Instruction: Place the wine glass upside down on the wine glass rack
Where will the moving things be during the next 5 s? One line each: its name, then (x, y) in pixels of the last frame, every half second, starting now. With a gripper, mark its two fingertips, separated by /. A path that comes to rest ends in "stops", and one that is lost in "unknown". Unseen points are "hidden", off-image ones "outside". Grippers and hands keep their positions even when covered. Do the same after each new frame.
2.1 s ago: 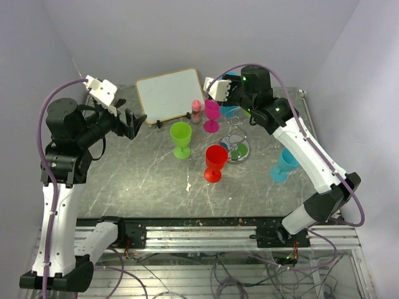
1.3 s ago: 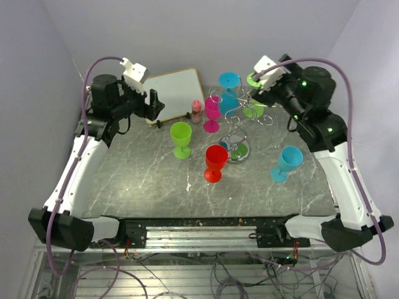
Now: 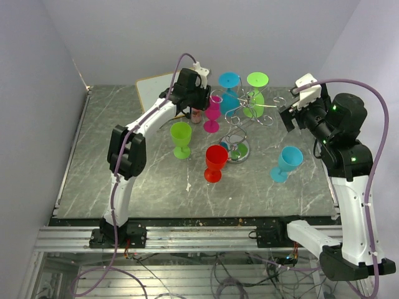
pink wine glass: (212, 115) (212, 116) (212, 110) (211, 99) (209, 91) (208, 95) (209, 93) (209, 95) (205, 89) (189, 62) (180, 53)
blue wine glass: (229, 96) (229, 96) (226, 93) (224, 89) (223, 86) (224, 90) (224, 89) (229, 96) stops
robot's left gripper: (205, 103)/(212, 106) (209, 101)/(212, 102) (210, 101)/(210, 101) (205, 85)/(205, 85) (203, 79)/(203, 79) (204, 86)/(204, 86) (203, 83)/(203, 83) (203, 85)/(203, 85) (200, 81)/(200, 81) (183, 56)/(183, 56) (162, 38)/(162, 38)
robot's right gripper: (282, 109)/(306, 94) (286, 111)/(309, 98) (284, 112)/(307, 98) (283, 112)/(306, 98) (283, 112)/(306, 98) (283, 112)/(306, 99) (283, 112)/(306, 99) (284, 112)/(307, 99) (284, 112)/(307, 98) (283, 108)/(307, 94) (275, 84)/(293, 74)

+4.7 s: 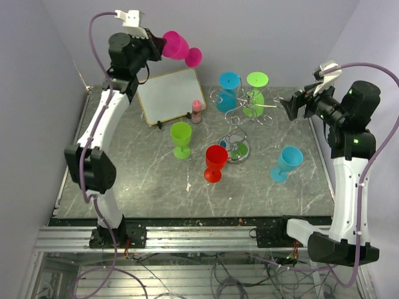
pink wine glass: (180, 49) (181, 58) (181, 67) (181, 71) (180, 72) (180, 73) (187, 73) (200, 69) (236, 60) (307, 55) (324, 80)
robot's left gripper: (169, 41)/(169, 41) (161, 44)/(161, 44) (164, 54)/(164, 54) (167, 57)/(167, 57) (166, 58)/(166, 58) (168, 60)/(168, 60) (168, 63)/(169, 64) (155, 68)/(168, 82) (134, 90)/(156, 108) (123, 104)/(147, 120) (120, 105)/(144, 122)
robot's right gripper: (281, 99)/(304, 87) (243, 83)/(256, 72) (204, 90)/(212, 81) (202, 86)/(205, 84) (201, 84)/(203, 83) (202, 82)/(203, 82) (204, 81)/(205, 81) (221, 73)/(222, 73) (266, 57)/(267, 56) (351, 56)/(352, 55) (365, 86)/(366, 86)

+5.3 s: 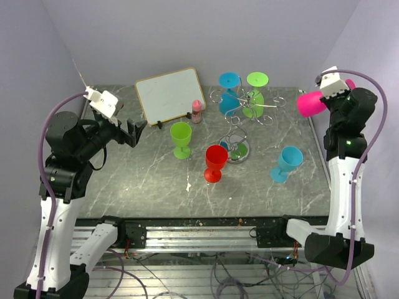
pink wine glass: (321, 100) (299, 106) (285, 108) (275, 112) (267, 116) (267, 118) (269, 119) (274, 120) stops
robot's right gripper: (349, 94)/(350, 93) (318, 88)/(318, 87) (299, 88)/(299, 87) (285, 90)/(285, 89) (277, 94)/(277, 93) (276, 97)/(276, 96) (279, 98)/(279, 97) (284, 99)/(285, 98) stops

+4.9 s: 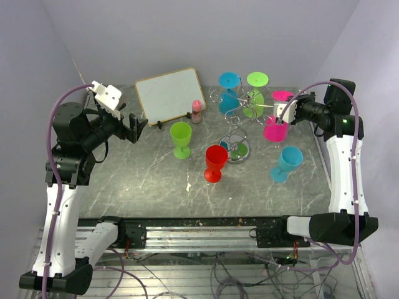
pink wine glass: (277, 120) (271, 117) stops
green wine glass: (181, 139) (181, 139) (181, 139) (181, 139) (181, 139) (181, 139) (180, 138) (173, 133) (153, 124) (142, 120) (146, 110)
robot's left gripper: (126, 105)/(147, 119) (126, 104)/(147, 119) (127, 106)/(148, 121) (133, 113)/(152, 126) (158, 122)/(173, 134) (169, 121)/(180, 129) (175, 128)/(177, 129) (170, 124)/(170, 124) (145, 113)/(145, 113) (130, 113)/(130, 113) (130, 95)/(130, 95)
robot's right gripper: (287, 99)/(287, 97) (288, 102)/(288, 99) (293, 106)/(294, 96) (301, 111)/(311, 95) (300, 116)/(325, 106) (300, 117)/(327, 113) (297, 119)/(323, 115) (305, 115)/(333, 112) (300, 106)/(329, 97) (269, 90)/(293, 75) (214, 94)/(227, 75)

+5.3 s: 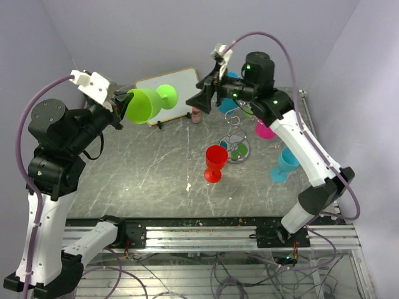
green wine glass: (149, 103) (148, 104) (149, 107) (156, 107) (175, 111) (198, 119) (214, 118) (217, 113) (218, 110) (216, 106) (214, 104)
robot's left gripper: (133, 93)/(133, 93) (131, 94)/(131, 94) (132, 96)/(132, 96) (127, 94)/(138, 102) (92, 104)/(122, 117) (92, 115)/(121, 126) (98, 116)/(125, 127) (101, 116)/(127, 127) (103, 116)/(129, 127) (105, 115)/(130, 127) (107, 115)/(131, 127)
robot's right gripper: (186, 102)/(196, 86) (172, 109)/(177, 99) (169, 105)/(170, 103) (172, 101)/(173, 100) (201, 88)/(201, 87) (219, 100)/(219, 99) (232, 97)/(232, 96) (235, 93)/(236, 92) (234, 90)/(234, 89) (231, 86)/(231, 85) (228, 84)/(229, 82)

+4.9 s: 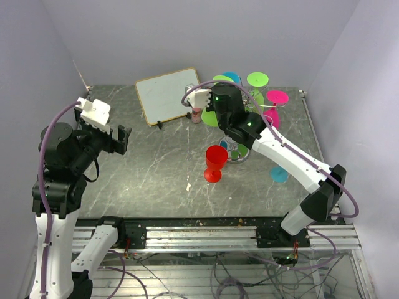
green wine glass: (215, 104) (209, 103) (207, 108) (209, 110) (214, 115) (215, 116) (216, 116) (217, 113) (212, 114) (214, 112) (216, 111)
robot's left gripper: (106, 115)/(131, 127) (107, 115)/(132, 128) (108, 116)/(132, 129) (109, 117)/(133, 129) (110, 117)/(134, 130) (110, 117)/(134, 130) (110, 117)/(134, 130) (111, 117)/(134, 130) (111, 116)/(134, 130) (119, 119)/(141, 133) (139, 126)/(156, 137)
robot's right gripper: (229, 84)/(229, 83) (224, 84)/(224, 83) (219, 89)/(220, 87) (221, 92)/(222, 91) (221, 97)/(221, 94) (223, 98)/(224, 95) (226, 99)/(227, 94) (231, 101)/(232, 95) (234, 101)/(236, 95) (243, 99)/(246, 91) (270, 91)/(283, 78)

